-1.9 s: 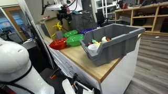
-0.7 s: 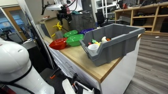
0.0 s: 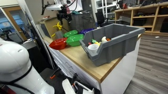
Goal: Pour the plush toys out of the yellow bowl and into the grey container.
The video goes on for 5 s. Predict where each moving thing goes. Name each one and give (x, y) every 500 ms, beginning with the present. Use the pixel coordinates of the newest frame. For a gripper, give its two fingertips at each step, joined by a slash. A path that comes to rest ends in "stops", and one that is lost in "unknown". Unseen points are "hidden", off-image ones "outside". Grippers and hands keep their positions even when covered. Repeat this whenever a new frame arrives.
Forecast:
gripper: (70, 25)/(63, 25) (70, 25)/(63, 25) (71, 28)/(64, 27) (74, 28)/(67, 27) (79, 28)/(72, 27) (83, 28)/(76, 28) (88, 28)/(81, 29) (92, 29)/(85, 31) (95, 30)/(88, 33) (97, 31)/(89, 34) (97, 33)/(90, 36)

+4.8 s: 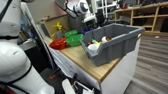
yellow bowl: hidden hidden hidden (104, 31) (104, 28) (104, 23) (101, 18) (98, 15) (95, 14) stops
pink and white plush toy: hidden hidden hidden hidden hidden (106, 21) (104, 20) (100, 17) (97, 17) (97, 18) (97, 19)
reddish-brown plush toy: hidden hidden hidden hidden hidden (101, 22) (99, 21) (95, 18) (91, 17) (90, 18) (90, 18)
tan plush toy: hidden hidden hidden hidden (103, 26) (103, 22) (101, 17) (98, 14) (96, 13) (97, 13) (97, 14)
grey plush toy: hidden hidden hidden hidden hidden (101, 20) (99, 18) (96, 15) (94, 14) stops
gripper: (97, 32)/(90, 35) (97, 33)/(90, 36) (97, 34)/(93, 35) (96, 33)/(96, 33) (96, 31)/(96, 31) (96, 25)/(96, 25) (92, 19)/(92, 19) (89, 15)/(88, 16) (85, 13)/(85, 13) stops

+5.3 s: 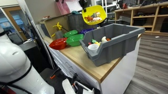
yellow bowl: (94, 15) (95, 13) (94, 14) (92, 13) (91, 11) (90, 11) (90, 10) (92, 9) (92, 5) (91, 2) (91, 1)
pink and white plush toy: (97, 19) (98, 19) (96, 20) (95, 20) (94, 19) (92, 19) (92, 19) (93, 18) (93, 15) (93, 13) (92, 12)
reddish-brown plush toy: (89, 19) (90, 16) (89, 16) (88, 15) (88, 13) (87, 13) (87, 12) (89, 10) (89, 7) (89, 4) (88, 4)
spotted plush toy: (91, 21) (92, 20) (90, 21) (88, 20) (87, 18) (85, 18) (85, 17) (87, 15) (87, 12) (86, 9) (86, 8)
tan plush toy: (98, 14) (100, 13) (99, 14) (98, 14) (98, 13) (96, 14) (97, 14) (98, 13) (98, 9) (97, 7) (96, 6)
grey plush toy: (94, 16) (96, 14) (95, 15) (94, 14) (93, 14) (92, 14) (92, 14) (94, 13) (94, 10) (93, 7) (92, 6)
gripper: (85, 12)/(85, 12) (88, 9)/(88, 8) (88, 7)/(87, 7) (87, 6)/(87, 5) (87, 2)/(87, 1) (86, 0)/outside (88, 0)/outside outside outside outside outside

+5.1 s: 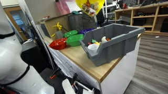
yellow bowl: (90, 1) (89, 1) (90, 0) (91, 0) (93, 0) (94, 0) (94, 1) (95, 7) (95, 12) (97, 17) (101, 22)
pink and white plush toy: (92, 12) (91, 11) (92, 10) (95, 9) (98, 18) (101, 39) stops
reddish-brown plush toy: (88, 4) (87, 3) (88, 2) (89, 1) (95, 11) (109, 39) stops
spotted plush toy: (86, 8) (85, 7) (86, 6) (89, 9) (94, 25) (97, 41) stops
tan plush toy: (96, 6) (95, 6) (96, 5) (97, 2) (103, 10) (115, 37) stops
grey plush toy: (92, 6) (91, 6) (92, 5) (93, 3) (96, 3) hidden hidden hidden hidden hidden hidden
gripper: outside outside outside outside outside outside outside outside (87, 5)/(86, 5) (89, 13)/(89, 13) (93, 19)/(93, 18)

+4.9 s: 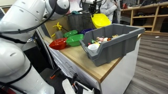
yellow bowl: (101, 21) (102, 25) (102, 28) hidden hidden hidden hidden hidden hidden hidden hidden
gripper: (93, 17)/(92, 17) (95, 22)/(94, 22) (95, 26)/(95, 26) (94, 28)/(92, 28) (94, 25)/(88, 25) (88, 18)/(82, 17) (84, 12)/(79, 11) (81, 4)/(76, 4) outside outside outside

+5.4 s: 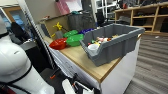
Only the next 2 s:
gripper: outside outside outside (81, 8)/(75, 7) (80, 16)/(75, 14)

